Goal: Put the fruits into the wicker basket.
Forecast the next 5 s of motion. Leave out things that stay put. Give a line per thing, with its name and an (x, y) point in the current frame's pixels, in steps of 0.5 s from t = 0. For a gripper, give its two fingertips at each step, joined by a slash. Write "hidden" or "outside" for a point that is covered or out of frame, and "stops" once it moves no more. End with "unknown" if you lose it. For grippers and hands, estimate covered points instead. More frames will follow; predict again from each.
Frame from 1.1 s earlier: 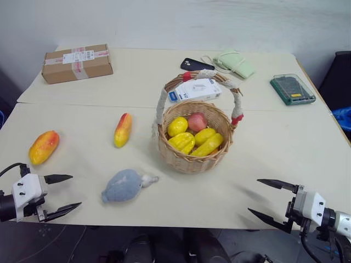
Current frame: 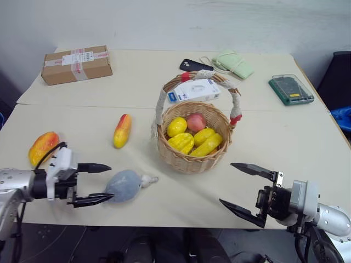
blue-gray plush bird: (127, 186) (110, 178) (44, 140) hidden hidden hidden hidden hidden hidden hidden hidden
plump orange mango: (44, 147) (42, 149) (41, 149) (45, 145) (44, 146) (46, 146) (46, 146) (77, 147) (200, 127) (188, 142) (194, 146)
left gripper: (112, 168)/(115, 195) (111, 166)/(115, 184) (38, 131)/(45, 134) outside outside (16, 131)/(27, 132) (46, 144)/(58, 149) (78, 140)/(83, 158) (198, 118)/(203, 142) (129, 115)/(138, 136) (38, 151)/(56, 154)
right gripper: (230, 164)/(219, 199) (229, 159)/(217, 192) (225, 141)/(211, 174) (223, 131)/(207, 165) (223, 132)/(208, 165) (220, 133)/(206, 167) (222, 141)/(208, 174) (244, 148)/(228, 177) (263, 150)/(241, 175) (252, 139)/(230, 168) (228, 122)/(209, 159)

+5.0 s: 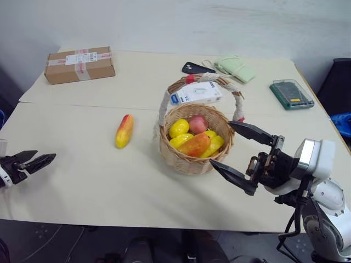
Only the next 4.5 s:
plump orange mango: (194, 146) (189, 146) (187, 146) (194, 146) (189, 144) (188, 148) (189, 148) (216, 141) (250, 131) (279, 123)
slender red-yellow mango: (124, 131) (119, 133) (124, 135) (141, 130) (177, 118) (172, 124) (173, 124) (210, 121) (257, 116) (293, 112)
wicker basket with fruit: (197, 131) (192, 131) (190, 131) (198, 132) (192, 130) (191, 130) (192, 131) (227, 127) (269, 122) (301, 116)
left gripper: (38, 151)/(56, 154) (110, 119)/(124, 127) (121, 129)/(132, 138) (140, 122)/(147, 138) (175, 110)/(184, 127) (144, 114)/(149, 141) (110, 115)/(112, 140) (128, 115)/(129, 141) (145, 115)/(145, 141) (156, 115)/(155, 141)
right gripper: (228, 122)/(209, 159) (225, 123)/(207, 158) (230, 134)/(214, 167) (244, 142)/(225, 171) (257, 152)/(237, 179) (262, 142)/(242, 167) (240, 104)/(233, 128) (263, 112)/(257, 128) (301, 119)/(296, 127) (331, 121)/(327, 124)

